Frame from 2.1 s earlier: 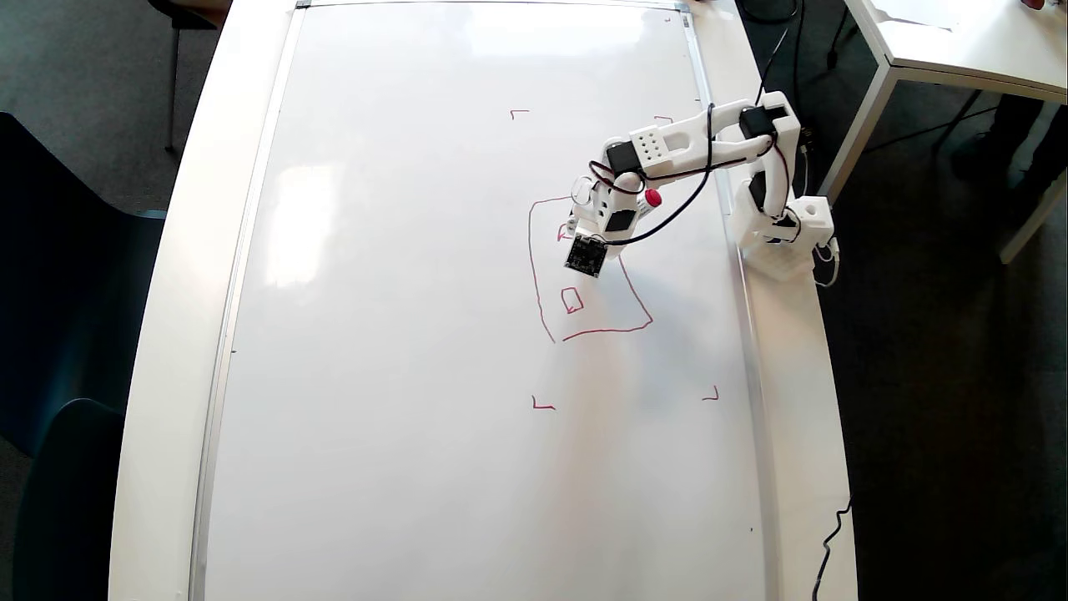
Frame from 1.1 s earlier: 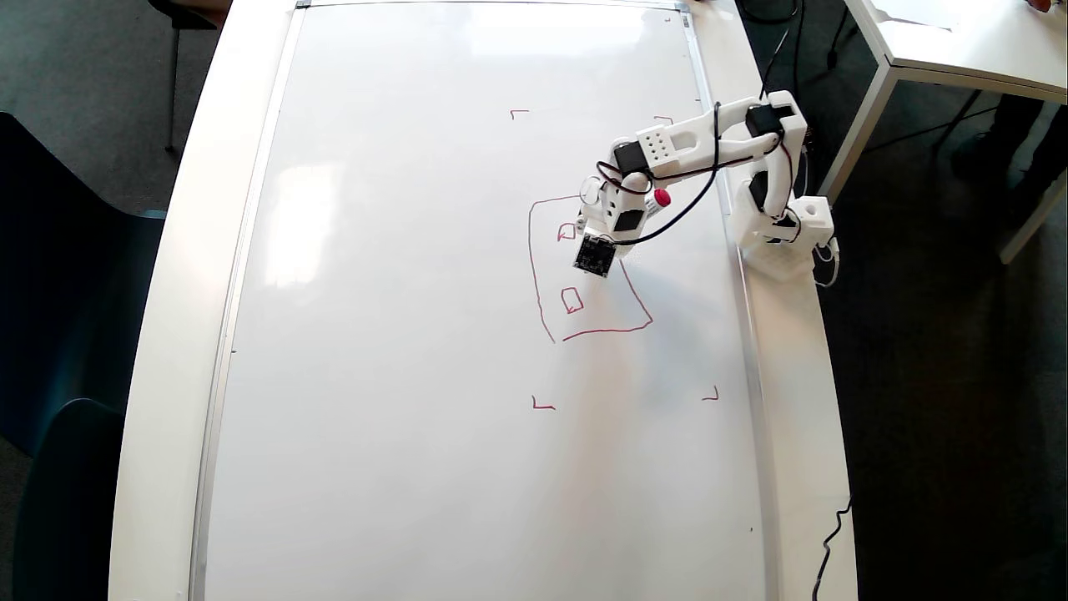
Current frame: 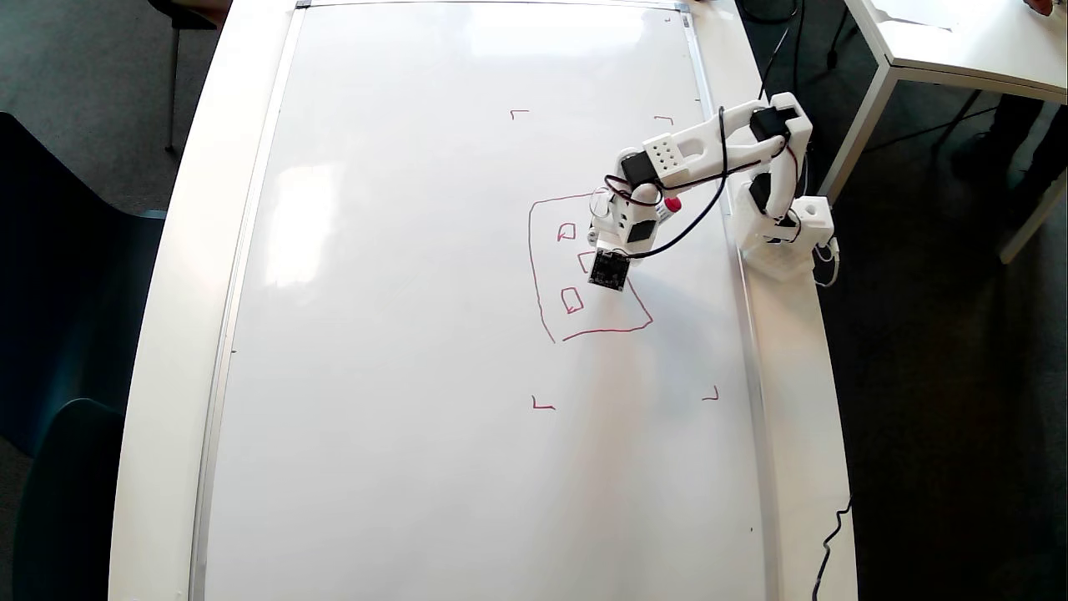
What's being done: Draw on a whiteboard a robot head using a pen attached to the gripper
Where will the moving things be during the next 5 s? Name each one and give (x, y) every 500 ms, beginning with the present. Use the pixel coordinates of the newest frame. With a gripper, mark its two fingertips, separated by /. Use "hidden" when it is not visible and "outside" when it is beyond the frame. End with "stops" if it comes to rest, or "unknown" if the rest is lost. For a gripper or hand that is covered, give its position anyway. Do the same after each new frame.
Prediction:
red whiteboard marker: (631, 222) (628, 224) (626, 225) (625, 223) (610, 220) (588, 229) (583, 237) (578, 244) (572, 252) (566, 258) (560, 265)
gripper: (605, 271)/(605, 271) (593, 274)/(593, 274) (591, 274)/(591, 274) (589, 269)/(589, 269) (564, 252)/(564, 252) (543, 265)/(543, 265) (541, 273)/(541, 273) (539, 281)/(539, 281) (534, 288)/(534, 288) (521, 289)/(521, 289) (520, 299)/(520, 299)

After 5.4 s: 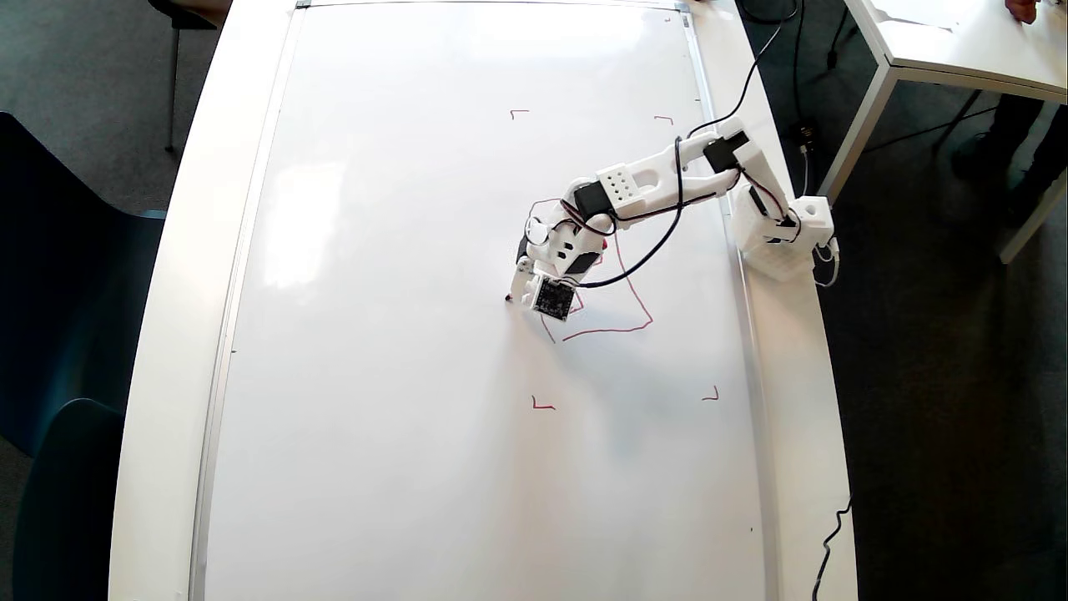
red whiteboard marker: (554, 270) (552, 264) (550, 256) (554, 251) (559, 255) (574, 253) (603, 236) (632, 219) (663, 207) (665, 169) (684, 127)
gripper: (512, 305)/(512, 305) (507, 302)/(507, 302) (503, 287)/(503, 287) (518, 285)/(518, 285) (525, 292)/(525, 292) (524, 293)/(524, 293) (512, 275)/(512, 275) (578, 258)/(578, 258) (637, 243)/(637, 243) (628, 181)/(628, 181) (629, 126)/(629, 126)

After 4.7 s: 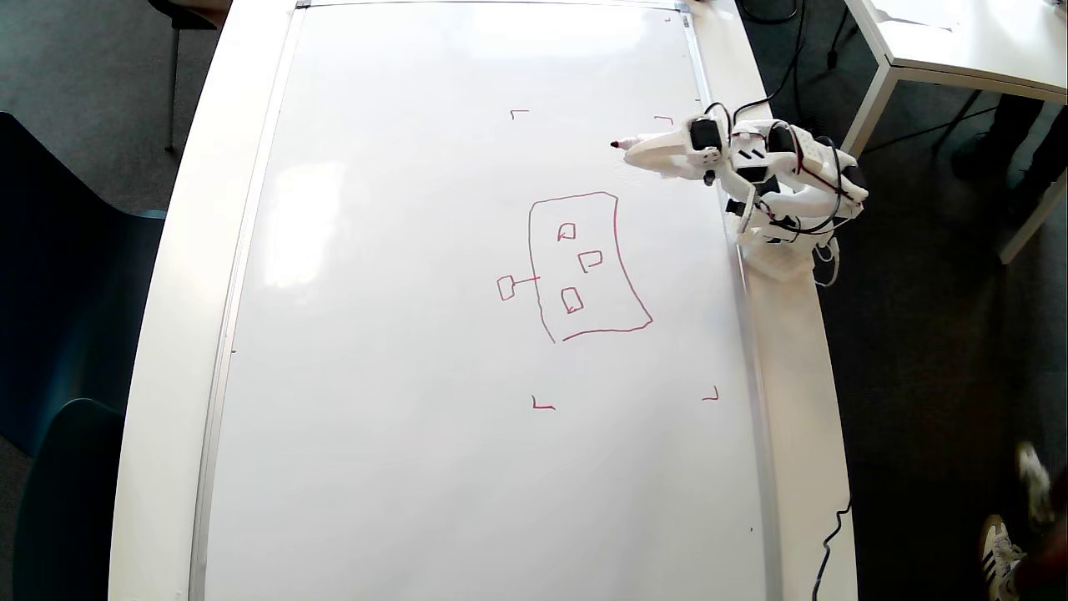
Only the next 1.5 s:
red whiteboard marker: (661, 152) (695, 115) (756, 85) (798, 80)
gripper: (622, 159)/(622, 159) (653, 103)/(653, 103) (788, 63)/(788, 63) (850, 64)/(850, 64)

